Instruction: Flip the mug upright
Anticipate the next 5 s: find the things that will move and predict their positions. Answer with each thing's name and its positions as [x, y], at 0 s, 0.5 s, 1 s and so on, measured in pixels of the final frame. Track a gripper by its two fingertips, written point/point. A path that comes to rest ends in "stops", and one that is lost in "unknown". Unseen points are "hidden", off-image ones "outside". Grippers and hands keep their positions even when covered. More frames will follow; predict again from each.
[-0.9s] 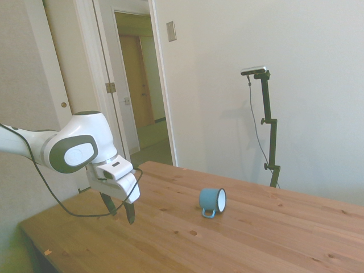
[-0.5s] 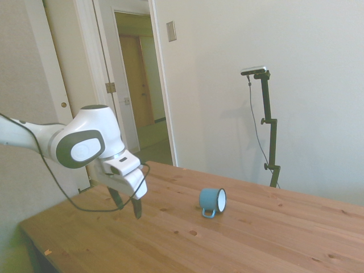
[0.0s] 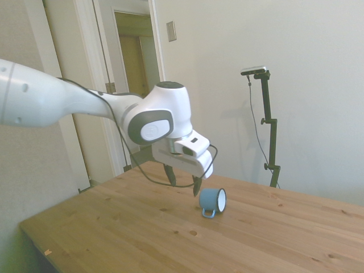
blue enamel mug: [212, 202] [212, 202] [212, 202] [212, 202] [212, 202] [212, 202] [211, 202] [213, 197] [215, 188] [210, 187] [201, 204]
gripper: [198, 192]/[179, 183] [225, 189]/[203, 179] [230, 197]/[210, 185] [223, 199]/[205, 186] [220, 199]/[203, 186] [216, 199]/[200, 185] [212, 197]/[203, 189] [208, 190]/[204, 187] [208, 181]/[208, 181] [203, 178]/[203, 178] [189, 204]/[189, 204]

